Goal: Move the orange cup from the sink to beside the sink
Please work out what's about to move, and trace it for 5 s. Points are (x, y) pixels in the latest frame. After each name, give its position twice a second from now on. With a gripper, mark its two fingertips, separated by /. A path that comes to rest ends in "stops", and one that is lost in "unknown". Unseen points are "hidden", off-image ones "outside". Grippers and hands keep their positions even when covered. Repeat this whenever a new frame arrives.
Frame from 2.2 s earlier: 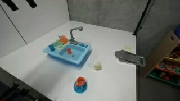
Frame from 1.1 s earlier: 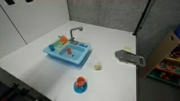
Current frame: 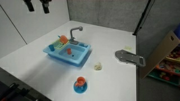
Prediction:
gripper: (47, 14)/(33, 12) (54, 18)/(43, 16) (60, 24)/(51, 21) (64, 30)/(56, 27) (69, 36)/(61, 34) (70, 38)/(62, 36) (70, 39)/(63, 36) (72, 42)/(65, 40) (74, 47)/(66, 45) (75, 50)/(68, 48) (76, 50)/(69, 48)

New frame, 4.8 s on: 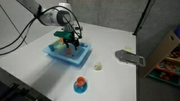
small orange cup: (69, 51) (69, 51) (69, 51) (69, 51) (69, 51) (69, 51) (69, 51) (69, 51) (70, 51) (71, 50) (70, 48)
gripper: (76, 50)/(68, 48) (77, 50)/(69, 48) (76, 51)/(68, 49) (76, 52)/(68, 50) (76, 51)/(69, 49) (76, 51)/(69, 50) (77, 51)/(69, 49) (76, 51)/(69, 50) (75, 53)/(71, 52) (73, 50)/(73, 50) (72, 46)/(72, 46)

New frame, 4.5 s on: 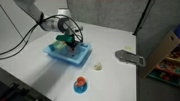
small orange cup: (71, 50) (70, 48) (69, 46) (68, 45) (64, 43) (57, 40) (50, 39) (45, 39) (42, 40) stops
gripper: (73, 50)/(73, 50) (72, 46)/(72, 46) (71, 46)/(71, 46) (71, 46)/(70, 46) (68, 43)/(67, 43) (60, 41)/(59, 41) (52, 39)/(52, 39) (47, 40)/(47, 40) (45, 41)/(44, 41) stops

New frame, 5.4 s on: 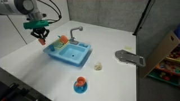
small orange cup: (42, 42) (43, 42) (45, 42) (46, 43) (47, 44) stops
gripper: (45, 42)/(44, 42) (46, 42)/(45, 42) (48, 42)/(47, 43) (49, 43)/(48, 43) (50, 45)/(49, 45) (51, 45)/(50, 46) (54, 43)/(47, 45) (55, 38)/(46, 41) (56, 36)/(46, 37) (60, 35)/(49, 35) (60, 35)/(48, 34)

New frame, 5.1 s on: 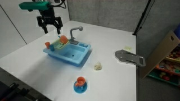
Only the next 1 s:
gripper: (59, 34)/(47, 34) (55, 32)/(42, 30) (50, 24)/(36, 22)

